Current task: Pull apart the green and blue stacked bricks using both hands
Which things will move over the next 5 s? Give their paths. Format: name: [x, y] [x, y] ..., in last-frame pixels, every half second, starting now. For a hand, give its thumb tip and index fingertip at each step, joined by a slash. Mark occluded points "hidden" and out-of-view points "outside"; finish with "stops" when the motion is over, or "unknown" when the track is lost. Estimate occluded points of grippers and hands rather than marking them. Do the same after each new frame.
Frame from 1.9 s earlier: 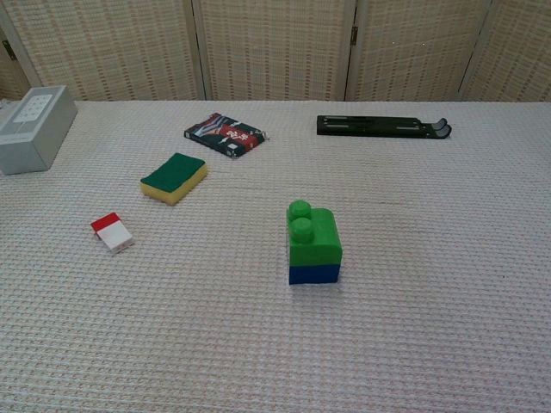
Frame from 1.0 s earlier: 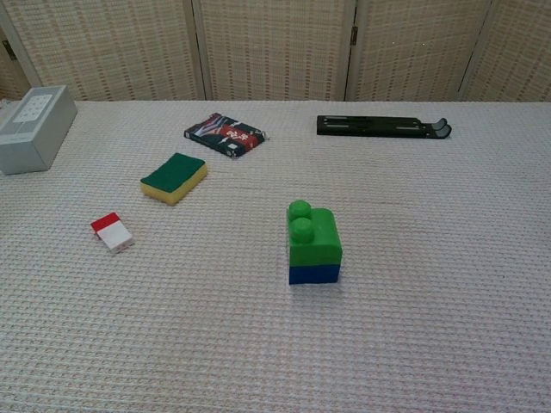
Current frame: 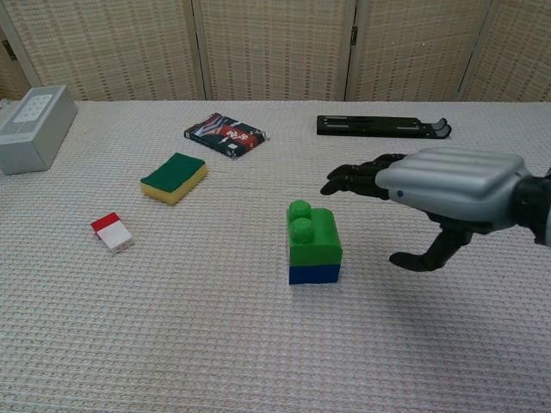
green toy brick: [313, 236] [313, 236] [309, 232] [312, 231] [309, 228] [297, 209] [270, 171] [220, 155] [182, 159] [161, 179] [145, 189]
blue toy brick: [313, 256] [313, 256] [310, 253] [311, 251] [309, 249] [297, 231] [269, 200] [220, 189] [182, 195] [163, 214] [148, 225]
left robot hand: outside outside outside outside outside outside outside [0, 202]/[3, 146] [7, 234]/[75, 185] [39, 237]/[111, 188] [65, 244]/[134, 192]
right robot hand: [390, 258]/[322, 192] [325, 256]/[268, 191] [305, 247]/[256, 187] [309, 251]/[263, 196] [305, 249]/[271, 213] [294, 231]/[268, 204] [268, 194]/[239, 165] [216, 174]/[185, 145] [176, 181]/[144, 151] [153, 203]/[123, 173] [137, 214]/[108, 183]

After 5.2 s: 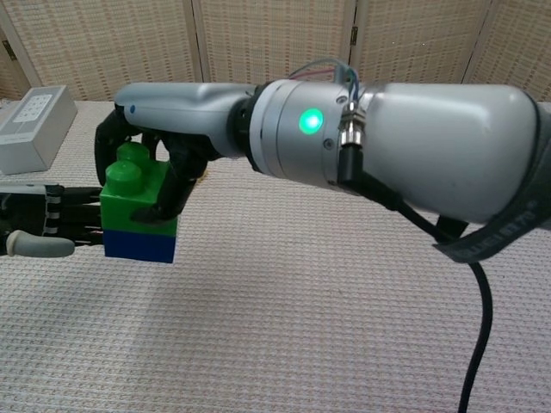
green toy brick: [139, 191] [137, 199] [123, 199] [124, 198] [123, 191] [123, 180] [118, 167] [179, 115] [339, 170] [375, 224] [387, 258]
blue toy brick: [143, 226] [141, 232] [127, 234] [127, 232] [130, 230] [133, 222] [129, 220] [102, 170] [25, 139] [0, 168] [13, 196]
left robot hand: [74, 248]/[140, 194] [82, 251]/[146, 197] [100, 253]/[153, 201] [105, 250]/[149, 201] [109, 251]/[149, 202] [114, 248]/[152, 199] [110, 245]/[147, 197] [84, 199]/[121, 151] [3, 169]/[30, 120] outside outside
right robot hand: [132, 216]/[103, 184] [128, 224]/[103, 192] [113, 225]/[89, 191] [115, 223]/[91, 191] [112, 216]/[89, 183] [111, 205]/[88, 170] [108, 188]/[83, 154] [170, 134]/[146, 101] [337, 192]/[309, 163] [375, 244]/[347, 218] [388, 271]/[354, 240]

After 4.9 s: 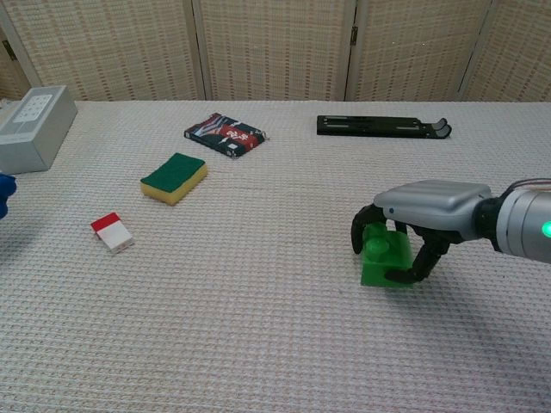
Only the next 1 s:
blue toy brick: [0, 195] [63, 198] [65, 197]
right robot hand: [385, 275]/[357, 252] [401, 252]/[342, 193] outside

